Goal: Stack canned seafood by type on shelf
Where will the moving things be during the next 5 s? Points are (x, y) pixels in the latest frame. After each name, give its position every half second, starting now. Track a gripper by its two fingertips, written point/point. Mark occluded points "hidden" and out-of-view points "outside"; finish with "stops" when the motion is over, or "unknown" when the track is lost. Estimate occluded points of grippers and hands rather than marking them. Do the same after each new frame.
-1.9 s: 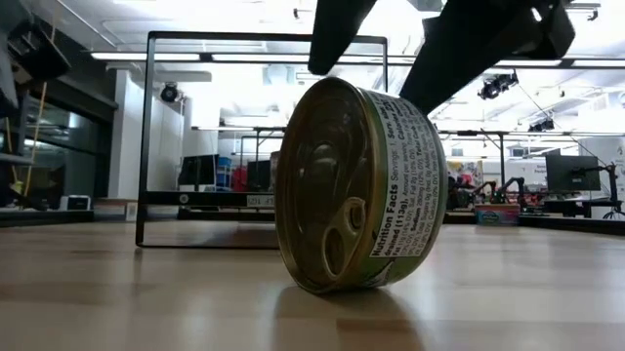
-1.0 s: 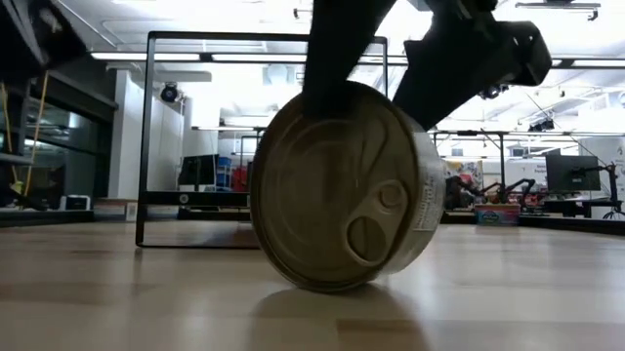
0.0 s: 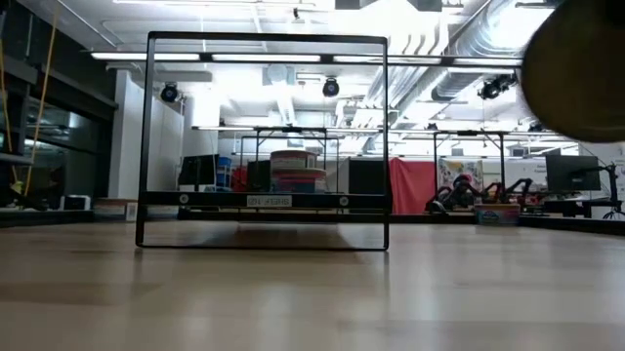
green tuna can: (591, 66) (473, 103) (355, 139) (309, 169) (295, 181) stops
robot's left gripper: outside outside outside outside outside (143, 28)/(143, 28) outside outside outside (64, 139)/(64, 139) outside
robot's right gripper: (617, 16)/(621, 30) (477, 118)/(490, 125) (364, 121)/(370, 138) (310, 150)/(320, 173) (305, 161)/(324, 182) (378, 129)/(393, 140) (477, 144)/(478, 145) (475, 141)/(475, 141) (524, 106)/(524, 106) (530, 64)/(530, 64) (241, 171)/(241, 171)

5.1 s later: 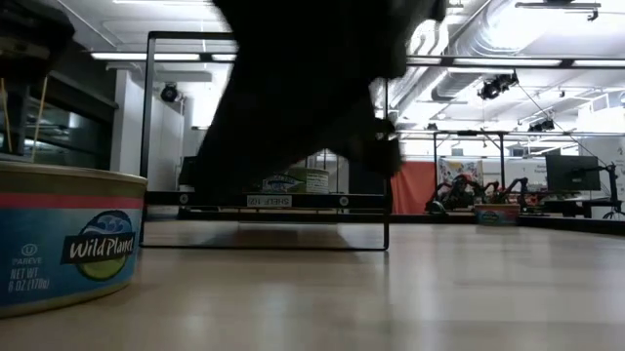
blue and pink seafood can: (41, 238) (41, 238) (36, 194) (8, 172) (10, 174) (7, 174) (5, 176) (2, 179) (57, 132) (127, 72) (196, 12)
robot's right gripper: (202, 199)/(202, 199) (191, 228)/(191, 228) (146, 187)/(146, 187) (49, 25)/(49, 25) outside outside outside outside outside outside outside

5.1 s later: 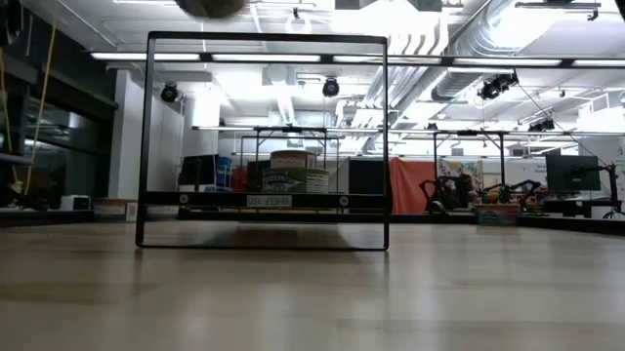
blue and pink seafood can: (210, 0) (313, 69) (347, 91) (333, 104) (310, 129) (298, 141) (294, 143) (293, 143) (293, 145) (296, 150) (297, 154)
robot's right gripper: outside (333, 75)/(332, 73) (375, 66)/(376, 69) (311, 87)/(314, 82) (303, 127)/(303, 116) (306, 135)/(306, 123) (302, 142)/(302, 131) (310, 149)/(308, 135) (311, 154)/(308, 137) (325, 162)/(319, 139) (366, 143)/(356, 133)

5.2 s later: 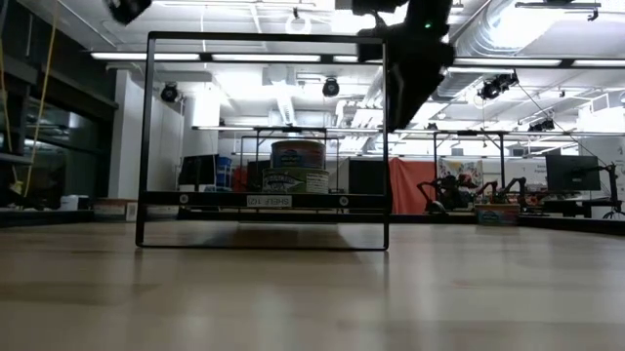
green tuna can: hidden hidden hidden hidden hidden (574, 251) (525, 247) (513, 246) (513, 245) (514, 240) (519, 221)
robot's left gripper: outside (131, 22)/(131, 22) (162, 82)/(162, 82) outside outside (141, 93)/(141, 93) (402, 28)/(402, 28) (459, 149)/(459, 149) (459, 162)/(459, 162) (458, 207)/(458, 207) (424, 237)/(424, 237)
robot's right gripper: (401, 130)/(391, 134) (537, 166)/(507, 184) outside outside outside outside (608, 26)/(608, 26) outside (585, 257)/(585, 257) (561, 224)/(561, 224) (531, 92)/(531, 92)

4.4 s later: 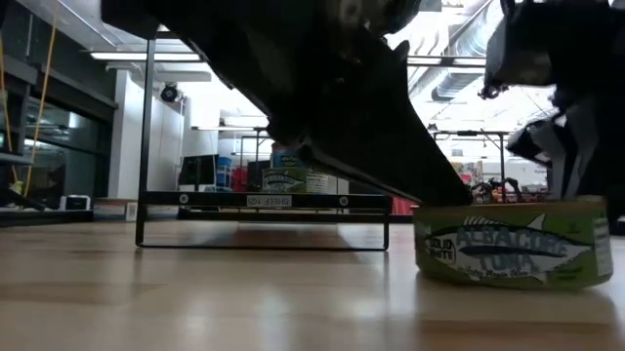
green tuna can: (513, 244) (518, 225) (524, 206) (529, 187) (531, 187) (532, 186) (566, 136) (561, 87) (419, 98) (323, 128) (302, 147)
black metal shelf: (264, 142) (261, 143) (259, 143) (257, 143) (254, 144) stops
robot's left gripper: (459, 203)/(459, 203) (427, 234)/(427, 234) (329, 214)/(329, 214) (157, 167)/(157, 167) (176, 125)/(176, 125) (186, 87)/(186, 87) outside outside outside outside outside
robot's right gripper: (564, 247)/(564, 247) (563, 101)/(563, 101) outside outside (488, 55)/(585, 118) (473, 128)/(569, 169) (501, 155)/(551, 178) (615, 38)/outside (406, 123)/(421, 135) (324, 117)/(331, 132) (300, 138)/(307, 153)

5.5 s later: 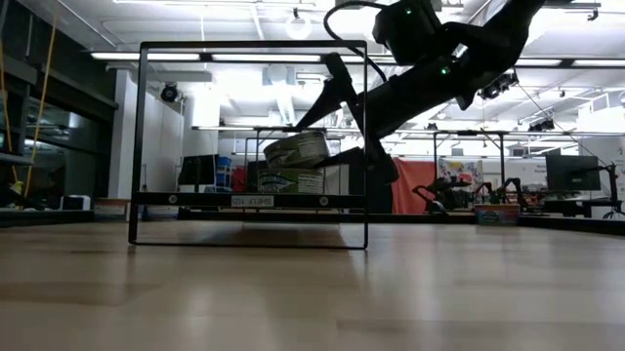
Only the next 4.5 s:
blue and pink seafood can: (497, 214) (497, 214) (497, 214) (497, 214) (497, 214) (497, 214) (497, 214) (494, 215) (487, 216) (550, 224)
robot's right gripper: (295, 133)/(310, 168) (287, 131)/(308, 163) (287, 133)/(313, 163) (294, 142)/(321, 170) (325, 133)/(357, 158) (445, 177)/(454, 180) (483, 180)/(483, 180) (497, 207)/(497, 207) (494, 211)/(494, 211) (544, 217)/(544, 217)

